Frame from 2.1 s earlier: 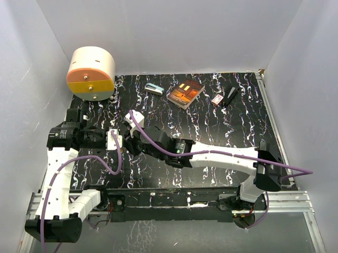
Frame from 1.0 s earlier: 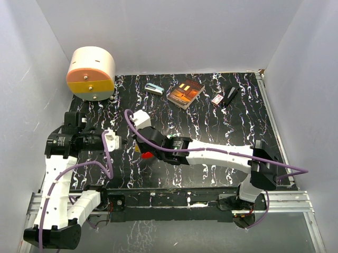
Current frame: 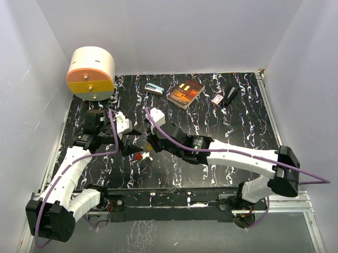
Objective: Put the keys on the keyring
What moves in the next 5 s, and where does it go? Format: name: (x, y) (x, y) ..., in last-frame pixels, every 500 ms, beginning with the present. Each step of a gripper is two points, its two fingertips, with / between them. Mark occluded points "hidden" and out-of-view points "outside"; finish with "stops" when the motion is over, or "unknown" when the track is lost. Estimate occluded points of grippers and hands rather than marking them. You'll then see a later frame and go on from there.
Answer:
red-handled metal keyring holder: (142, 155) (150, 157) (151, 158) (149, 160) (148, 161) (148, 161) (148, 161) (149, 161) (149, 161) (149, 162) (146, 162)
key with green tag: (147, 156) (146, 153) (147, 155) (151, 155) (153, 156) (154, 156) (157, 158) (156, 158) stops
key with yellow tag: (149, 147) (148, 149) (148, 153) (148, 153) (148, 153) (148, 152) (150, 151) (150, 152) (150, 152) (149, 154) (147, 155)
robot's left gripper: (142, 134)/(144, 149) (144, 137)/(145, 152) (146, 144)/(145, 152) (146, 140)/(145, 148) (146, 141)/(146, 146) (146, 144)/(146, 146) (147, 146)/(146, 150) (147, 148)/(147, 149) stops
robot's right gripper: (147, 139)/(148, 138) (146, 140)/(147, 140) (145, 141)/(146, 140) (146, 144)/(146, 143) (145, 144)/(146, 143) (145, 144)/(146, 143) (146, 143)/(146, 142) (146, 143)/(147, 143) (151, 145)/(152, 144) (153, 145)/(154, 145) (153, 151)/(157, 147)

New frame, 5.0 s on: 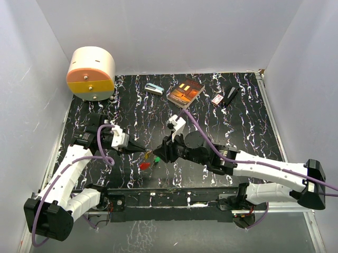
robot's right gripper: (153, 151)/(157, 148) (151, 157)/(154, 153) (147, 156)/(149, 153) (148, 153)/(149, 152) (149, 152)/(149, 151) (149, 151)/(150, 151) (147, 150)/(148, 150) (147, 150)/(148, 150) (150, 150)/(151, 149) (154, 151)/(155, 150) (155, 150)/(156, 149)

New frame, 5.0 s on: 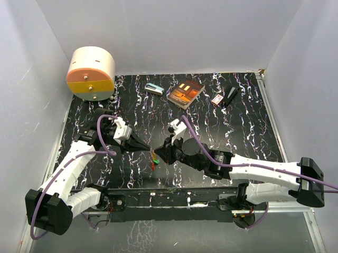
key with yellow tag: (154, 155) (152, 158) (151, 159) (150, 160) (149, 161) (149, 161) (150, 160) (150, 161) (150, 162) (152, 163) (155, 155)
robot's left gripper: (150, 148)/(150, 149) (150, 149)/(150, 151) (150, 150)/(150, 151) (150, 151)/(150, 152) (150, 151)/(150, 152) (150, 150)/(150, 152) (150, 150)/(150, 151) (150, 151)/(150, 152) (150, 150)/(150, 152) (151, 146)/(149, 153) (151, 137)/(151, 144)
robot's right gripper: (155, 150)/(156, 149) (153, 151)/(154, 150) (156, 153)/(159, 150) (151, 153)/(154, 150) (150, 154)/(153, 151) (151, 155)/(154, 152) (151, 155)/(154, 151) (147, 153)/(151, 149) (149, 152)/(150, 151) (151, 153)/(152, 153) (156, 142)/(157, 141)

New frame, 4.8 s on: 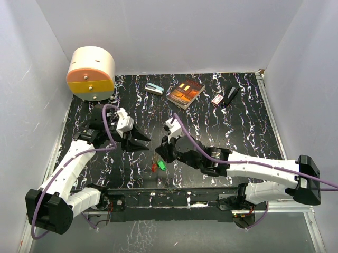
red-handled metal keyring holder: (155, 163) (151, 150) (149, 148) (147, 152) (146, 150) (145, 143) (142, 145) (140, 149) (142, 150) (148, 149) (150, 141)
key with green tag: (162, 166) (153, 148) hidden (162, 166) (163, 162) hidden hidden (153, 157) (153, 158) (153, 156) (155, 148)
key with yellow tag: (156, 159) (152, 147) hidden (149, 146) (149, 146) hidden hidden hidden hidden hidden hidden
robot's left gripper: (151, 140)/(149, 148) (154, 132)/(156, 139) (155, 132)/(157, 139) (157, 139)/(158, 141) (156, 139)/(156, 141) (153, 140)/(153, 142) (151, 145)/(151, 147) (151, 150)/(150, 152) (150, 152)/(149, 154) (155, 149)/(154, 152) (157, 139)/(157, 141)
robot's right gripper: (156, 149)/(157, 148) (155, 136)/(156, 135) (154, 132)/(155, 132) (153, 133)/(154, 133) (153, 134)/(154, 134) (153, 138)/(154, 138) (152, 145)/(153, 145) (151, 149)/(152, 148) (150, 150)/(151, 150) (153, 145)/(160, 140) (159, 135)/(165, 133)

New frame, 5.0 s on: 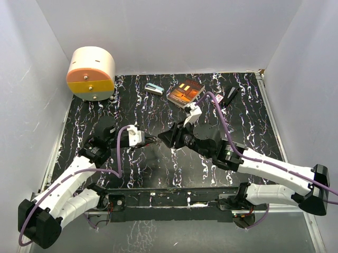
red-handled metal keyring holder: (151, 141) (150, 142) (150, 144) (150, 144) (148, 147) hidden hidden (153, 147) (159, 149) (156, 148) (159, 140)
key with green tag: (155, 148) (156, 146) (161, 153) (162, 155) (160, 156) hidden hidden hidden hidden hidden hidden
robot's left gripper: (157, 138)/(157, 140) (158, 136)/(158, 138) (158, 137)/(158, 139) (158, 138)/(158, 140) (156, 145)/(156, 147) (153, 152)/(152, 154) (153, 153)/(153, 155) (157, 146)/(157, 148) (161, 145)/(161, 147) (163, 144)/(163, 146) (164, 130)/(164, 142)
robot's right gripper: (159, 135)/(164, 133) (154, 134)/(159, 132) (154, 134)/(156, 133) (155, 135)/(156, 135) (153, 143)/(154, 143) (149, 153)/(150, 152) (151, 147)/(157, 144) (158, 152)/(166, 146) (164, 157)/(174, 143) (156, 151)/(161, 142) (157, 148)/(158, 147)

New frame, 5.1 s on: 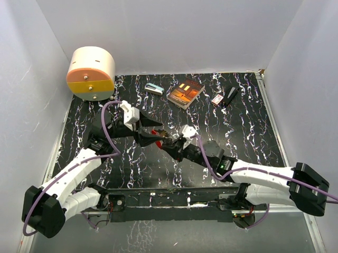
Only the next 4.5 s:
red-handled metal keyring holder: (161, 138) (166, 133) (165, 135) (163, 136) (163, 136) (164, 128) (148, 128) (147, 127) (148, 126) (152, 132)
key with green tag: hidden hidden hidden hidden hidden (160, 146) (132, 133) (131, 131) (130, 132) (135, 142)
key with yellow tag: (164, 135) (173, 140) (172, 141) (170, 143) (172, 142) (179, 135) (163, 135) (164, 134) (161, 138) (162, 147)
key with red tag: hidden (171, 134) (170, 134) hidden hidden (177, 132) (163, 134) (165, 135) (163, 136) (165, 147)
robot's left gripper: (162, 124)/(164, 136) (160, 123)/(162, 134) (162, 129)/(162, 139) (164, 135)/(163, 140) (164, 140)/(164, 141) (163, 127)/(163, 128) (149, 128)/(149, 129) (147, 126)/(147, 127) (148, 124)/(148, 125) (153, 131)/(152, 134)
robot's right gripper: (161, 146)/(162, 144) (165, 141)/(166, 139) (163, 142)/(164, 141) (161, 143)/(162, 142) (160, 145)/(161, 143) (174, 147)/(185, 136) (186, 148)/(203, 143) (192, 144)/(210, 141) stops

